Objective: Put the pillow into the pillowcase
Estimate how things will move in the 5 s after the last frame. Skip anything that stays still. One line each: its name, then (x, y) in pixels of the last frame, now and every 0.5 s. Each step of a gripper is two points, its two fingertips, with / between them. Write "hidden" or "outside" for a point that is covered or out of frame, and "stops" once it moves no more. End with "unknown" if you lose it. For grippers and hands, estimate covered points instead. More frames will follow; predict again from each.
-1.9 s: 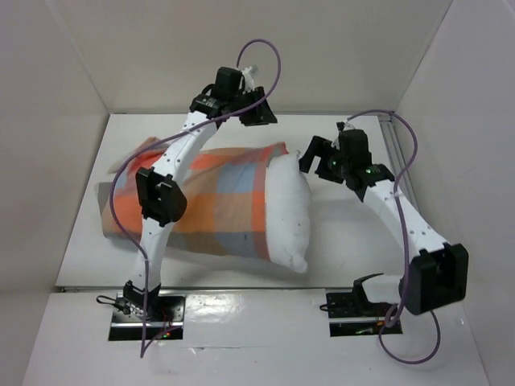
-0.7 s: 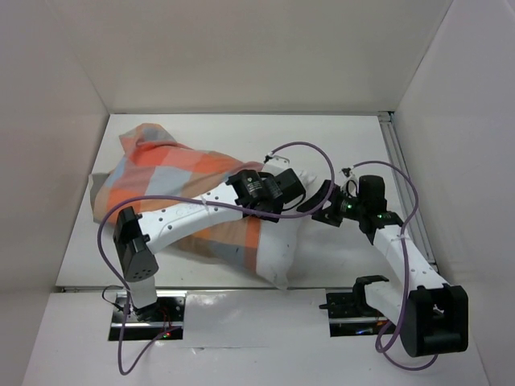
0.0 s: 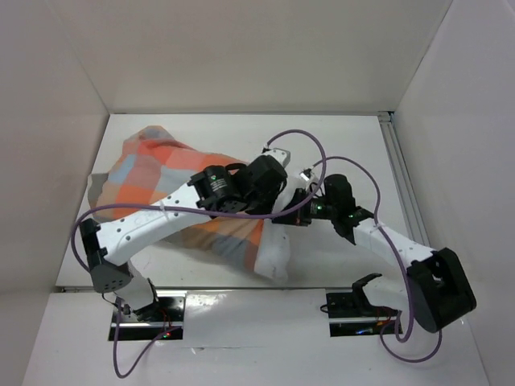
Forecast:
white pillow: (209, 204) (206, 217) (203, 217) (206, 221) (213, 194) (226, 162) (228, 150) (226, 150) (225, 149) stops
orange and blue checked pillowcase: (180, 197) (179, 225) (181, 223) (187, 224) (203, 190) (222, 158) (225, 147) (223, 146) (222, 145) (220, 144) (219, 142)
robot's left gripper: (272, 211)/(272, 211) (318, 206)/(318, 206) (243, 149)/(265, 152) (207, 216)/(208, 216) (235, 167)/(235, 167) (234, 157)/(243, 158) (225, 237)/(247, 242) (240, 224)/(261, 226) (242, 224)/(242, 224) (235, 217)/(258, 217) (232, 222)/(253, 220)
robot's right gripper: (272, 219)/(272, 219) (256, 188)/(256, 188) (285, 172)/(299, 176) (296, 220)/(302, 223) (274, 230)/(274, 230) (266, 198)/(266, 198) (269, 190)/(269, 190) (267, 184)/(267, 184) (264, 183)/(264, 183) (258, 188)/(258, 188) (258, 187)/(258, 187)

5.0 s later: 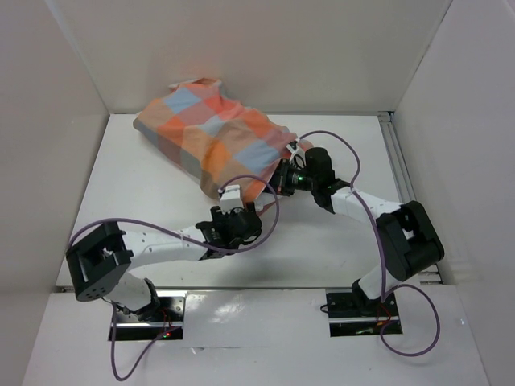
white pillow: (223, 146) (222, 146) (202, 142) (204, 154) (206, 166) (208, 168) (207, 162) (206, 155) (208, 147) (251, 117) (263, 100)
orange and blue checked pillowcase: (219, 142) (218, 142) (198, 139) (195, 148) (193, 158) (191, 160) (189, 155) (186, 150) (190, 145) (244, 118) (261, 99)
robot's left gripper: (232, 223)/(253, 220) (235, 216)/(235, 216) (246, 220)/(246, 220) (243, 198)/(243, 198) (217, 164)/(217, 164) (216, 157)/(216, 157) (207, 147)/(207, 147) (192, 143)/(192, 143) (183, 145)/(183, 145) (221, 97)/(221, 97) (156, 45)/(156, 45)
robot's right gripper: (258, 187)/(258, 187) (257, 187)/(257, 187) (231, 179)/(231, 179) (221, 161)/(224, 162) (296, 154)/(302, 155) (300, 194)/(309, 197) (274, 195)/(282, 196) (267, 181)/(274, 181) (274, 164)/(274, 164) (315, 57)/(315, 57) (347, 24)/(347, 24)

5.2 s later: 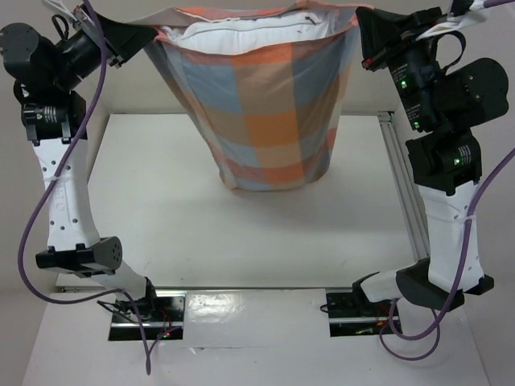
white pillow: (262, 98) (240, 131) (241, 112) (242, 108) (245, 116) (239, 112) (235, 130) (237, 117) (244, 119) (235, 120) (210, 152)
orange and blue checked pillowcase: (259, 95) (239, 125) (240, 107) (242, 104) (244, 110) (238, 101) (234, 116) (236, 105) (244, 111) (236, 104) (210, 144)
robot's left gripper: (154, 28)/(154, 28) (196, 35)/(196, 35) (162, 44)/(162, 44) (126, 14)/(126, 14) (175, 40)/(175, 40) (112, 10)/(112, 10) (163, 25)/(163, 25) (135, 24)/(135, 24) (175, 26)/(175, 26) (118, 18)/(118, 18) (119, 10)/(119, 10)
robot's right gripper: (361, 5)/(361, 5) (318, 24)/(318, 24) (352, 21)/(352, 21) outside (317, 37)/(317, 37) outside (323, 20)/(323, 20) outside (325, 28)/(325, 28) outside (327, 7)/(327, 7)

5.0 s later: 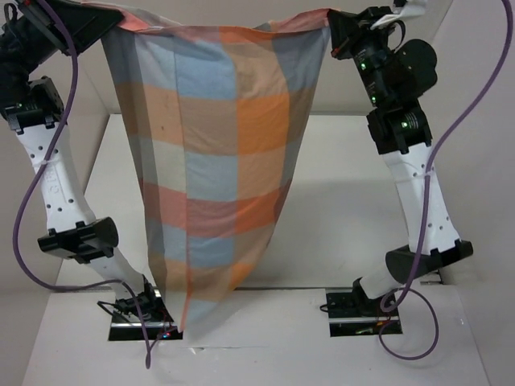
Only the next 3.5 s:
white pillow: (212, 154) (191, 134) (197, 133) (286, 195) (290, 204) (291, 204) (279, 193) (253, 176)
orange and blue checked pillowcase: (212, 146) (192, 125) (199, 125) (293, 194) (295, 203) (295, 203) (283, 193) (257, 177)
robot's left gripper: (120, 11)/(120, 11) (78, 3)/(78, 3) (99, 32)/(99, 32) (116, 44)/(114, 62) (208, 151)/(217, 141) (213, 198)/(234, 194) (209, 176)/(209, 176) (181, 144)/(181, 144)
robot's right gripper: (332, 9)/(332, 9) outside (317, 24)/(317, 24) (365, 113)/(365, 113) (339, 122)/(358, 134) (346, 117)/(372, 129) (349, 128)/(376, 139) (348, 138)/(376, 148)

